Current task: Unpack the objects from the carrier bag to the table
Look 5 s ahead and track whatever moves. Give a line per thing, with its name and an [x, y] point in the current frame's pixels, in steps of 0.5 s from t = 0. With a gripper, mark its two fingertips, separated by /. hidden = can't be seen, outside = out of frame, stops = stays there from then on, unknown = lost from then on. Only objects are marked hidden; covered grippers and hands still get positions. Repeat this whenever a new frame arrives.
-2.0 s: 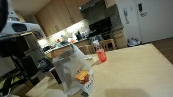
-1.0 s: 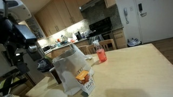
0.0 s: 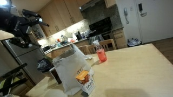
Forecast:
gripper: [48, 26]/[41, 45] [47, 30]/[41, 47] [49, 34]/[44, 48] [54, 36]/[49, 49] [60, 38]/[53, 50] [59, 41]/[50, 51] [57, 41]/[47, 49] [54, 41]/[43, 46] [59, 45]/[48, 50] [63, 51]/[52, 56] [64, 52]/[53, 56]

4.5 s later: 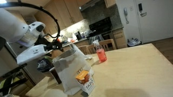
gripper: [63, 51]/[52, 56] [64, 52]/[54, 56] [71, 55]/[60, 56] [71, 54]/[60, 54] [68, 50]/[58, 51] [73, 54]/[62, 52] [73, 54]/[63, 53] [75, 56]/[64, 55] [77, 54]/[67, 54] [80, 53]/[71, 54] [84, 55]/[75, 56]

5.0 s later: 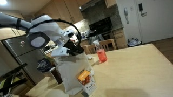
white carrier bag: [74, 72] [75, 72] [74, 72] [74, 69] [77, 67] [73, 69] [70, 71] [68, 72] [72, 72] [75, 71] [75, 71]
Tazo tea carton: [87, 82] [87, 82] [87, 82] [87, 83] [88, 84] [89, 85] [89, 86] stops
gripper: [84, 55]/[75, 56] [88, 58]/[80, 60] [87, 58]/[83, 59] [79, 47]/[79, 47] [73, 39]/[73, 39] [70, 44]/[70, 44] [58, 49]/[58, 49] [62, 47]/[62, 47] [67, 48]/[66, 48] [72, 53]/[65, 54] [74, 54]/[64, 56]

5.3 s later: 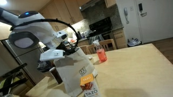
gripper: [74, 58]/[64, 59] [77, 61]/[67, 62] [77, 62]/[67, 63] [77, 62]/[67, 64] [78, 58]/[68, 62] [76, 53]/[67, 57] [76, 54]/[67, 57] [77, 58]/[68, 61] [76, 60]/[67, 62] [74, 58]/[64, 60] [77, 59]/[67, 60]

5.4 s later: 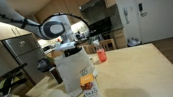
gripper: [82, 60]/[73, 61] [82, 60]/[72, 62] [82, 59]/[72, 61] [83, 57]/[74, 58] [83, 54]/[74, 56] [83, 52]/[75, 54] [83, 52]/[74, 55] [82, 55]/[73, 58] [84, 61]/[74, 63] [85, 66]/[76, 68] [85, 66]/[76, 68]

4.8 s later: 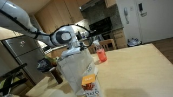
gripper: [85, 66]/[76, 68] [85, 66]/[76, 67] [86, 65]/[77, 67] [88, 63]/[79, 66] [89, 63]/[80, 66] [92, 64]/[82, 66] [92, 64]/[82, 66] [88, 63]/[79, 65] [86, 62]/[76, 65] stops

